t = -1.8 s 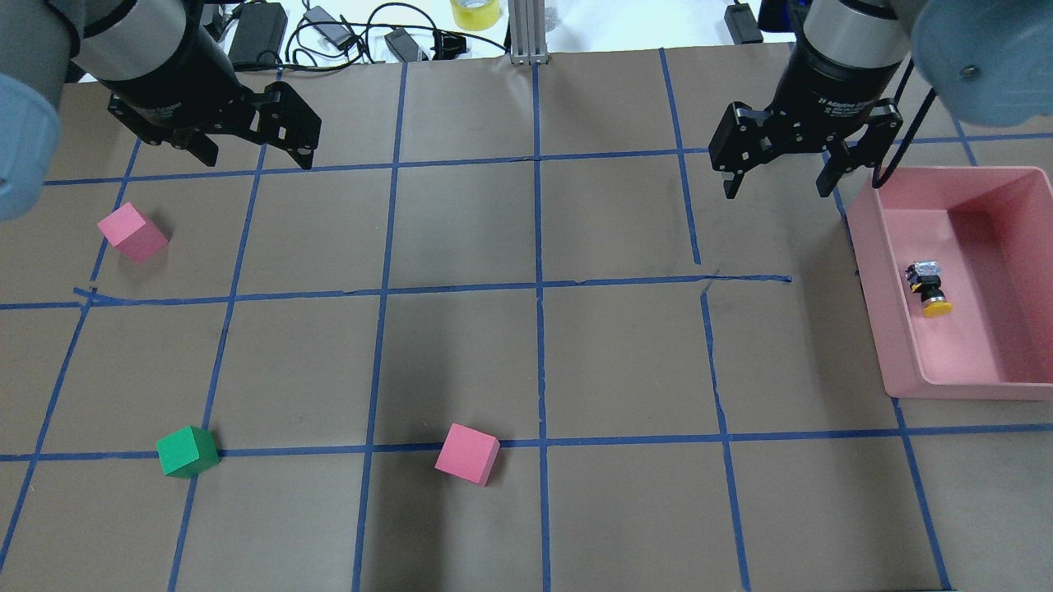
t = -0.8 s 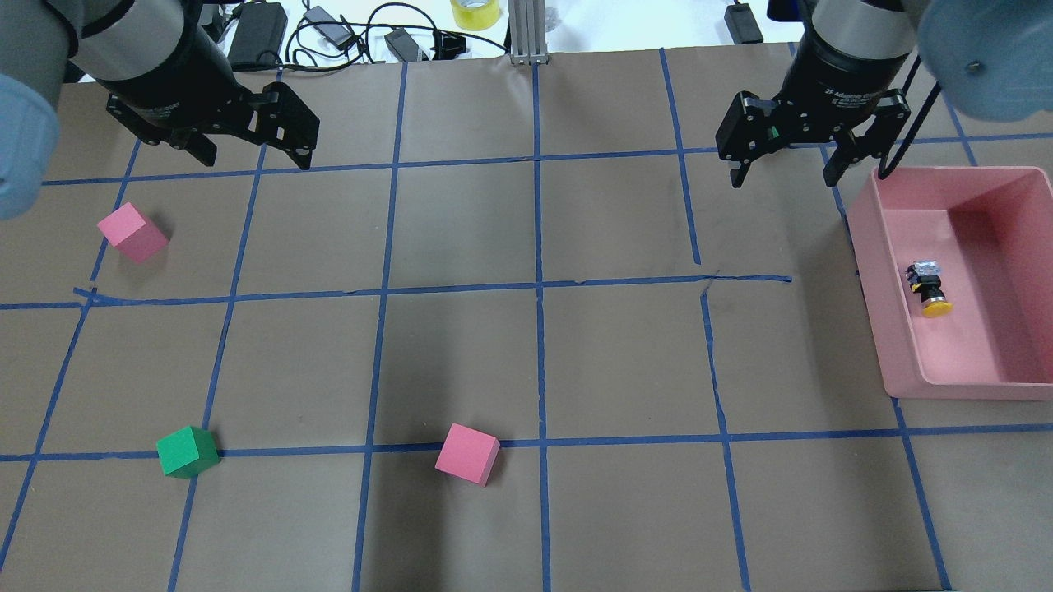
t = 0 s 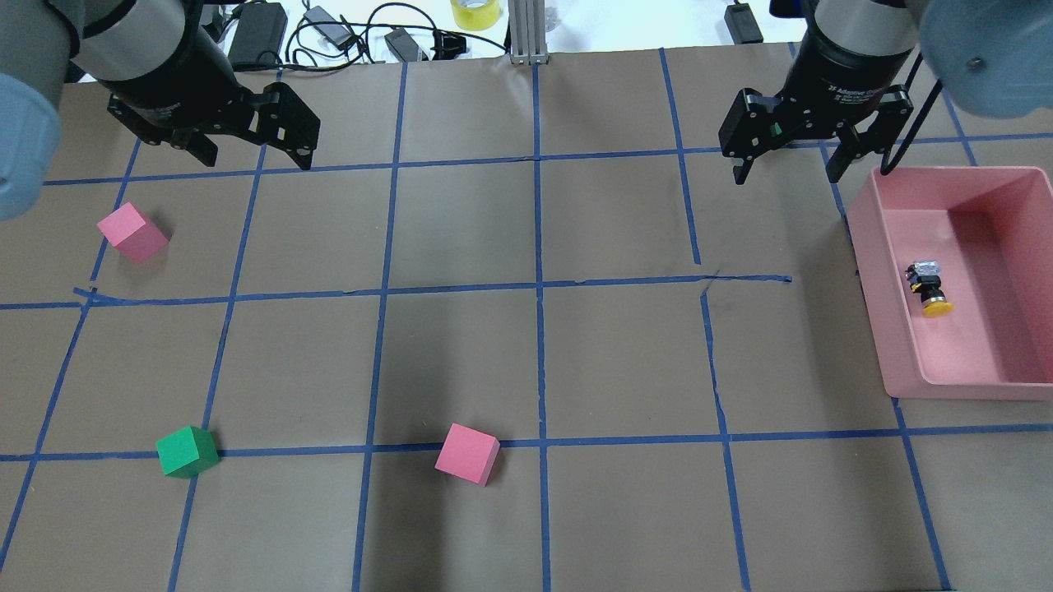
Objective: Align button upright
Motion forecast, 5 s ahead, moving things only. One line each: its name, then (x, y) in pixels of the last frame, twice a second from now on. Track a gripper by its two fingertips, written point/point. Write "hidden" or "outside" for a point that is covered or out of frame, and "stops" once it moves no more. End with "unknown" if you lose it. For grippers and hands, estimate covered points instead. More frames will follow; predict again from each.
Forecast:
yellow-capped black push button: (930, 288) (930, 288) (930, 288) (930, 288) (930, 288) (930, 288) (930, 288) (946, 282) (964, 275) (931, 245) (830, 185)
robot's right gripper: (741, 178)/(827, 176) (823, 175)/(910, 176) (894, 177)/(974, 178) (929, 212)/(1003, 216) (940, 239)/(1010, 245) (928, 258)/(995, 265) (916, 269)/(980, 277) (919, 287)/(955, 291) (936, 274)/(968, 278) (961, 213)/(997, 216) (828, 161)/(863, 161)

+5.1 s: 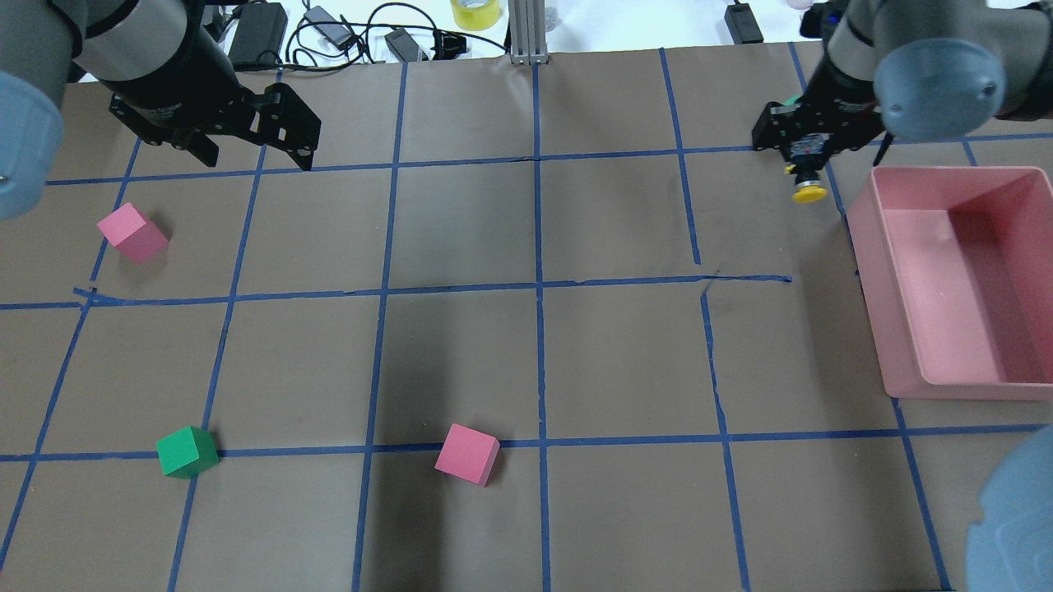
yellow-capped black push button: (808, 171) (676, 188) (624, 198) (563, 207) (526, 215) (524, 222) stops
robot's left gripper: (218, 159)/(305, 161) (217, 160)/(305, 162) (218, 159)/(305, 162) (217, 159)/(304, 161) (216, 159)/(303, 161) (216, 158)/(303, 160) (223, 142)/(309, 144) (259, 165)/(339, 164) (350, 216)/(418, 214) (415, 235)/(475, 236) (466, 234)/(518, 233)
robot's right gripper: (783, 162)/(817, 162) (643, 184)/(672, 187) (564, 189)/(591, 194) (523, 192)/(549, 198) (511, 208)/(537, 210) (510, 211)/(536, 212) (499, 213)/(534, 215) (511, 209)/(567, 205) (606, 217)/(667, 208) (696, 194)/(773, 182) (724, 197)/(808, 181)

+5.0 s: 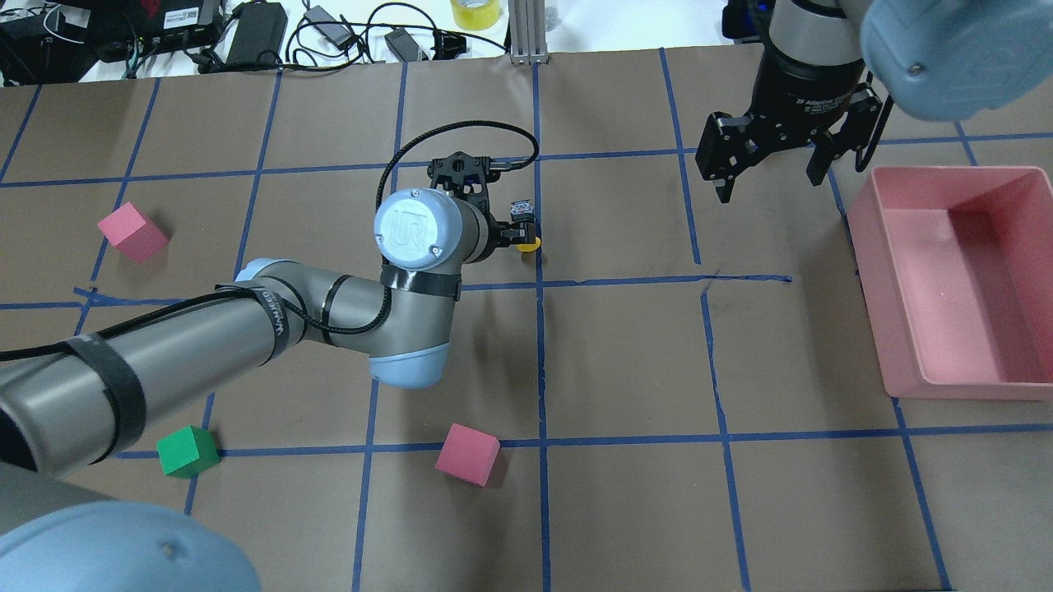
yellow-capped black push button: (525, 227) (525, 227) hidden (525, 227) (525, 224) hidden (535, 230) (540, 244) (545, 259) (550, 271) (550, 271)
robot's left gripper: (463, 235)/(516, 233) (497, 221)/(546, 218) (501, 226)/(549, 224) (502, 237)/(546, 233) (515, 228)/(538, 227) (518, 199)/(542, 200) (523, 232)/(547, 227) (543, 245)/(562, 228) (547, 266)/(561, 246) (546, 281)/(560, 261) (534, 272)/(554, 244)

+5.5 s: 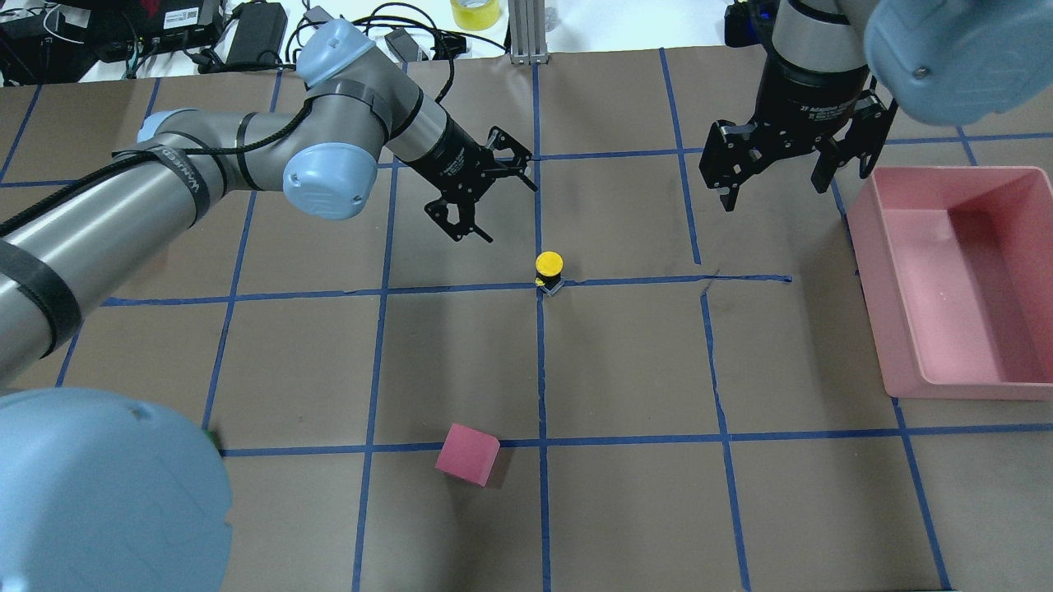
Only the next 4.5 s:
robot's left gripper: (494, 238)/(533, 191) (425, 225)/(481, 192) (334, 195)/(405, 199) (300, 164)/(376, 180) (285, 175)/(365, 191) (247, 176)/(336, 184) (248, 182)/(337, 187) (254, 193)/(343, 188) (269, 202)/(357, 193) (270, 203)/(358, 194)
robot's right gripper: (729, 204)/(813, 188) (735, 203)/(820, 185) (740, 195)/(829, 177) (740, 181)/(830, 165) (735, 170)/(825, 156) (734, 172)/(825, 157) (736, 171)/(826, 156) (740, 167)/(831, 151) stops

